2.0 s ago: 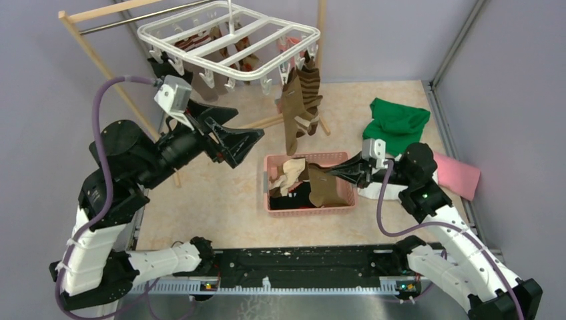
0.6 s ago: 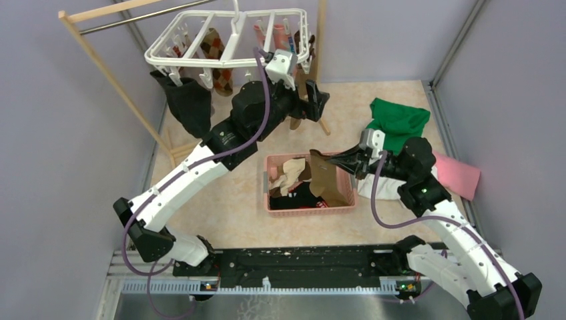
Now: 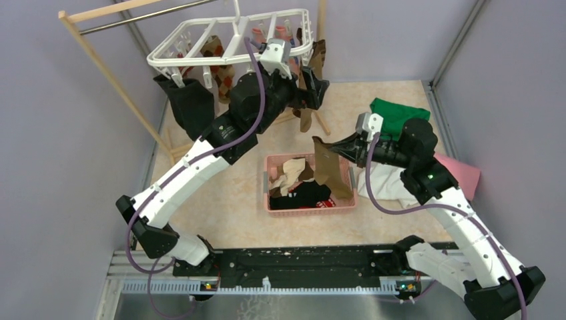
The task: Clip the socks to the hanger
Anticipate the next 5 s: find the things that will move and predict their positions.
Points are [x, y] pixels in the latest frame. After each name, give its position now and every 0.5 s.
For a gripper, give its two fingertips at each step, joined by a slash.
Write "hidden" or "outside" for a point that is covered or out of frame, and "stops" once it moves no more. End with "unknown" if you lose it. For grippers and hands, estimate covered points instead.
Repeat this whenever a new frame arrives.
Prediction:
plain brown sock: [331, 170] [332, 176] [325, 175] [310, 168] [296, 161] [291, 157] [293, 158] [293, 156] [293, 154] stops
robot's left gripper: [298, 76]/[327, 81] [295, 94]/[322, 105] [283, 147]/[298, 179] [280, 145]/[294, 172] [293, 131]/[297, 143] [277, 128]/[287, 148] [278, 128]/[285, 143] [280, 129]/[284, 139] [283, 129]/[285, 133] [279, 124]/[283, 132] [280, 124]/[283, 131]
robot's right gripper: [328, 146]/[329, 145] [331, 153]/[331, 152] [326, 154]/[326, 153] [312, 152]/[312, 151] [299, 136]/[299, 135] [295, 131]/[295, 130] [296, 125]/[296, 124] [296, 124]/[296, 123] [296, 121]/[296, 120] stops

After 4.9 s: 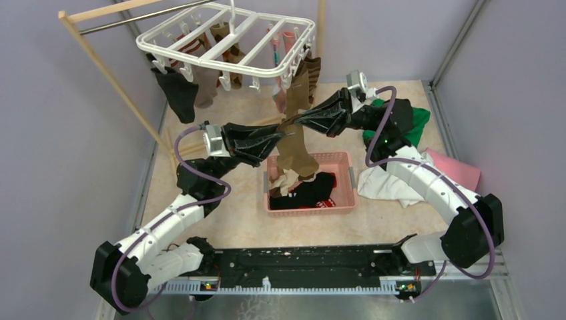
plain brown sock: [294, 150] [287, 150] [279, 150] [273, 150] stops
robot's left gripper: [280, 125]/[284, 131] [278, 121]/[281, 127] [279, 123]/[279, 123] [268, 124]/[268, 124] [267, 127]/[267, 127] [267, 128]/[267, 128] [268, 129]/[268, 129] [267, 128]/[267, 128] stops
robot's right gripper: [293, 119]/[293, 118] [293, 119]/[293, 118] [292, 121]/[291, 113] [295, 99]/[298, 89] [284, 98]/[286, 93] [289, 99]/[294, 84] [286, 92]/[289, 77] [284, 89]/[286, 71] [283, 87]/[284, 67] [281, 86]/[282, 66] [276, 86]/[277, 67]

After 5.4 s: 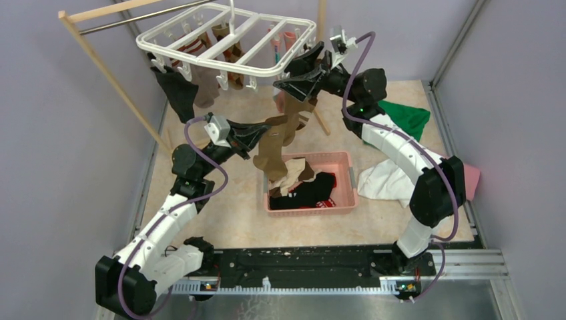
plain brown sock: [272, 149] [272, 149] [271, 148] [270, 148] [269, 148] [266, 148] [264, 149] [267, 149] [272, 147] [280, 141] [284, 134]
white clip hanger: [226, 41] [226, 41] [226, 41] [227, 40] [226, 41] [226, 41] [227, 40] [233, 39] [241, 39] stops
robot's left gripper: [269, 123]/[269, 123] [269, 123]/[269, 123] [269, 123]/[269, 123] [268, 124]/[268, 124] [268, 122]/[268, 122] [263, 123]/[263, 123] [261, 124]/[261, 124] [266, 125]/[266, 125] [272, 120]/[272, 120] [282, 109]/[282, 109] [288, 106]/[288, 106]
robot's right gripper: [273, 82]/[274, 67] [273, 75]/[273, 72] [277, 79]/[279, 69] [291, 93]/[295, 71] [303, 93]/[311, 76] [292, 97]/[305, 84] [305, 75]/[306, 74] [312, 57]/[313, 56] [309, 53]/[312, 52] [322, 57]/[334, 51] [318, 43]/[333, 29]

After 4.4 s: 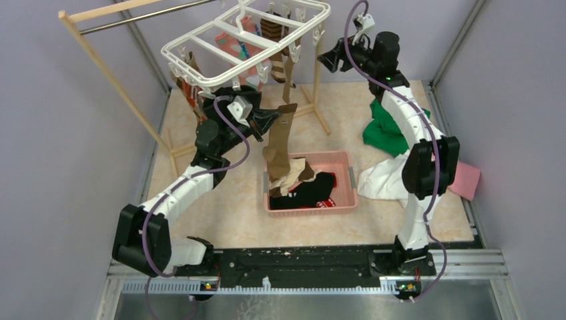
plain brown sock: [279, 142] [284, 134] [285, 134] [286, 133] [287, 133] [288, 132] [291, 130] [302, 126] [311, 126] [303, 108] [301, 99]
robot's left gripper: [280, 111]/[280, 111] [288, 106]/[288, 106] [289, 105]/[289, 105] [290, 105]/[290, 105] [290, 104]/[290, 104] [290, 104]/[290, 104] [291, 103]/[291, 103] [305, 101]/[305, 101] [312, 98]/[312, 98] [306, 83]/[306, 83] [305, 77]/[305, 77]
robot's right gripper: [318, 57]/[330, 52] [322, 43]/[336, 30] [314, 35]/[331, 22] [311, 29]/[328, 16] [309, 21]/[325, 10] [307, 23]/[317, 15] [309, 20]/[313, 17] [307, 27]/[311, 24] [305, 31]/[309, 28] stops

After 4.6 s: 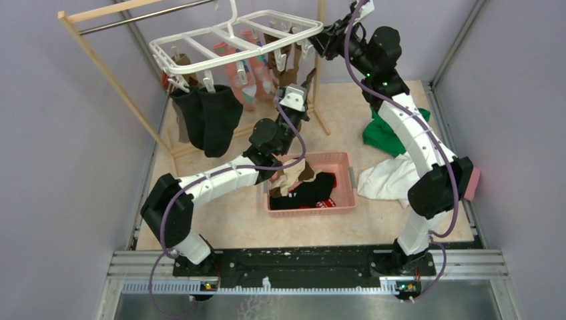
plain brown sock: [299, 102] [301, 98] [304, 95] [305, 92] [307, 91] [307, 90] [306, 89] [304, 87] [304, 87] [309, 83] [310, 82]
robot's left gripper: [307, 82]/[307, 82] [306, 74]/[306, 74] [310, 77]/[310, 77] [310, 74]/[310, 74] [311, 66]/[311, 66] [311, 64]/[311, 64] [311, 63]/[311, 63] [310, 58]/[310, 58] stops

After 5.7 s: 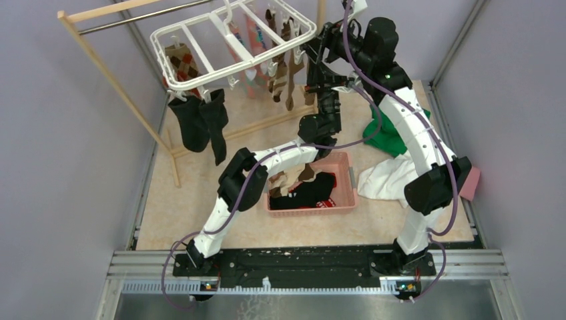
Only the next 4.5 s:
plain brown sock: [310, 78] [307, 83] [305, 89] [302, 93] [304, 98] [306, 98] [309, 99] [306, 90] [299, 77] [316, 77]
white clip hanger: [232, 42] [229, 42] [227, 42] [222, 42] [219, 42] [220, 42] [224, 42] [227, 42] [231, 42] [233, 42]
robot's left gripper: [313, 55]/[313, 55] [310, 76]/[328, 79] [304, 99]/[330, 106] [295, 131]/[323, 146] [274, 162]/[298, 173] [269, 167]/[293, 177] [257, 169]/[281, 178] [261, 172]/[283, 185] [265, 170]/[286, 183] [248, 161]/[266, 174]
robot's right gripper: [298, 45]/[311, 38] [300, 58]/[316, 50] [299, 64]/[313, 53] [299, 74]/[312, 60] [302, 80]/[313, 65] [312, 78]/[315, 74] [317, 76]/[318, 76] [326, 69]/[327, 68] [324, 78]/[333, 67] [353, 91]/[376, 79]

